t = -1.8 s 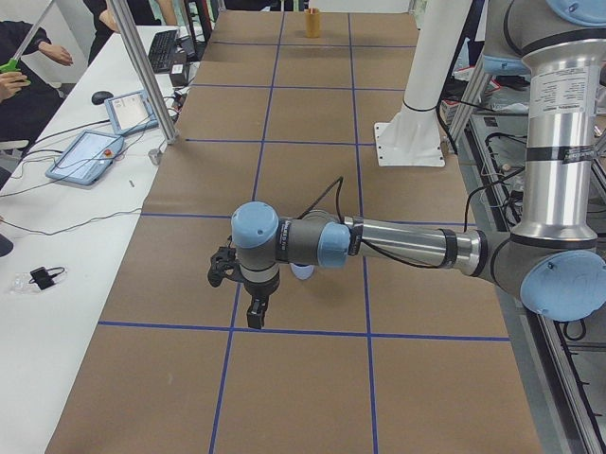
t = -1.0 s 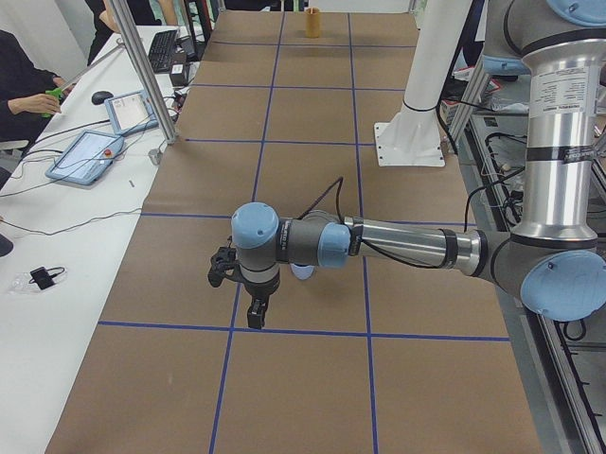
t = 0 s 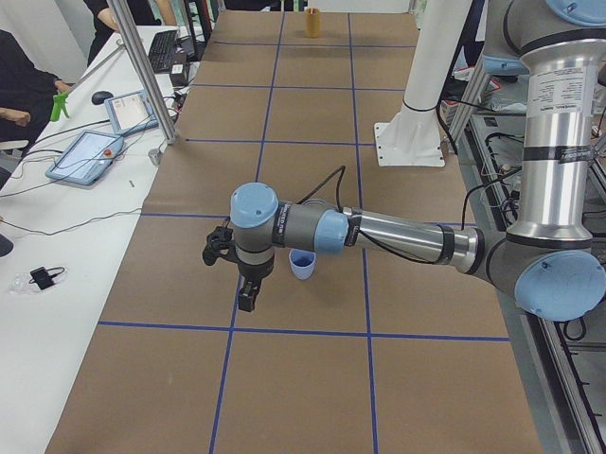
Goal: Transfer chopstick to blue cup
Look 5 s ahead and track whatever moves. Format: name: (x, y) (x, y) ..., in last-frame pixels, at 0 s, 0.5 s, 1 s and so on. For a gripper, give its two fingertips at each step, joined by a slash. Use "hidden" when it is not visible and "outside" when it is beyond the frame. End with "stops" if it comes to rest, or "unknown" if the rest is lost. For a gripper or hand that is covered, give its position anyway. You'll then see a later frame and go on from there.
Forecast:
blue cup: (302, 264) (302, 264) (302, 264) (302, 264) (302, 263) (301, 261) (295, 240) (278, 183) (268, 139) (270, 125) (275, 129)
robot's left gripper: (251, 308)/(263, 276) (258, 277)/(264, 247) (282, 276)/(286, 247) (294, 278)/(298, 250) (298, 282)/(302, 256) (301, 280)/(304, 261) (297, 259)/(298, 257) (270, 195)/(270, 193) (272, 135)/(271, 134) (273, 127)/(272, 127) (279, 132)/(278, 131)

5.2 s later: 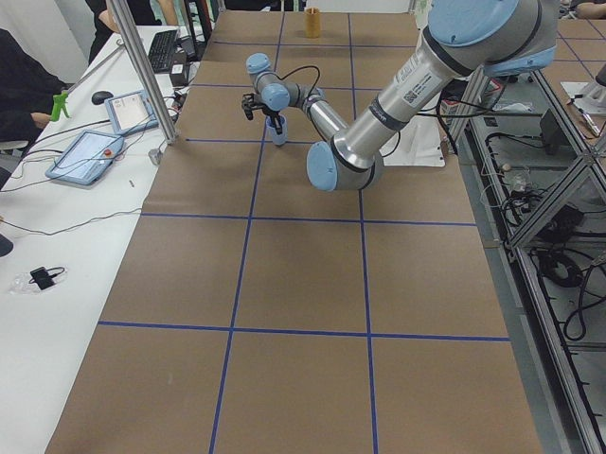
robot's left gripper: (280, 133)/(279, 133) (280, 133)/(279, 127) (270, 131)/(265, 114) (270, 128)/(266, 110) (272, 128)/(268, 109) (274, 128)/(270, 109) (275, 128)/(270, 109) (276, 128)/(271, 108) stops
robot's right gripper: (309, 9)/(310, 3) (308, 9)/(310, 3) (308, 4)/outside (314, 3)/outside (319, 3)/outside outside outside outside outside outside outside

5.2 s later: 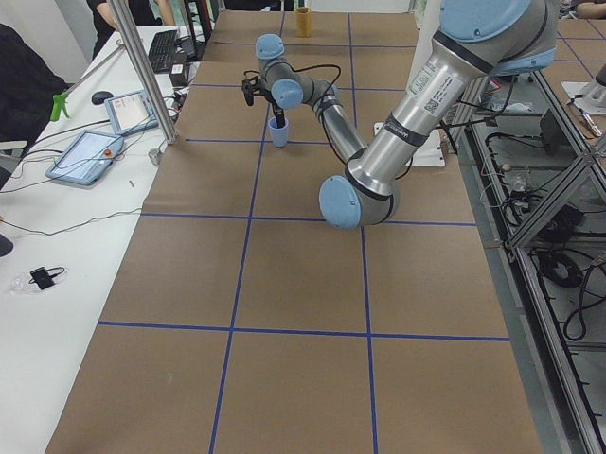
pink chopstick: hidden hidden hidden hidden hidden (251, 16) (261, 44) (276, 71) (284, 87) (288, 96) (290, 104)
robot's left gripper: (280, 127)/(276, 107) (281, 125)/(276, 105) (282, 124)/(277, 103) (279, 127)/(275, 107) (263, 138)/(261, 117) (246, 168)/(247, 145) (238, 201)/(242, 176) (240, 218)/(244, 193) (239, 224)/(243, 198) stops
robot's right gripper: outside outside outside outside outside (270, 1)/(271, 0) (280, 30)/(280, 29) (297, 62)/(298, 61) (307, 75)/(307, 74) (308, 83)/(309, 82) (309, 93)/(310, 92)

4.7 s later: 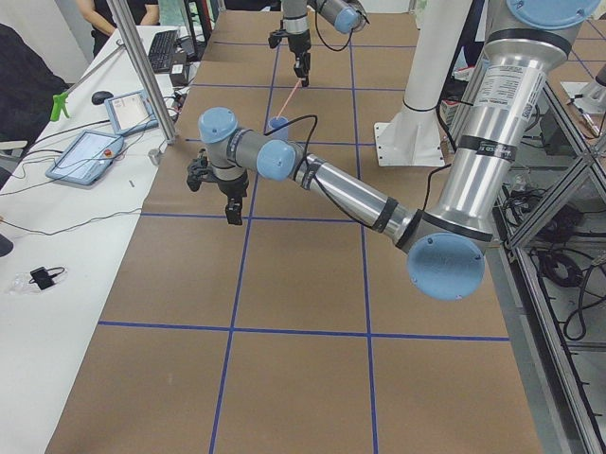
pink chopstick: (289, 99) (290, 107) (290, 111) (288, 116) (287, 124) stops
robot's left gripper: (238, 223)/(243, 198) (238, 225)/(243, 199) (238, 225)/(243, 200) (238, 226)/(243, 200) (239, 227)/(243, 201) (239, 230)/(244, 204) (240, 243)/(244, 217) (241, 251)/(245, 225) (233, 279)/(244, 250) (229, 329)/(243, 297) (241, 351)/(250, 316)
robot's right gripper: (308, 85)/(309, 84) (310, 95)/(310, 94) (309, 100)/(309, 99) (305, 101)/(307, 98) (290, 90)/(297, 82) (282, 73)/(288, 69) (275, 44)/(283, 43) (281, 23)/(285, 22) (296, 21)/(297, 15) (307, 10)/(305, 3) (310, 1)/outside

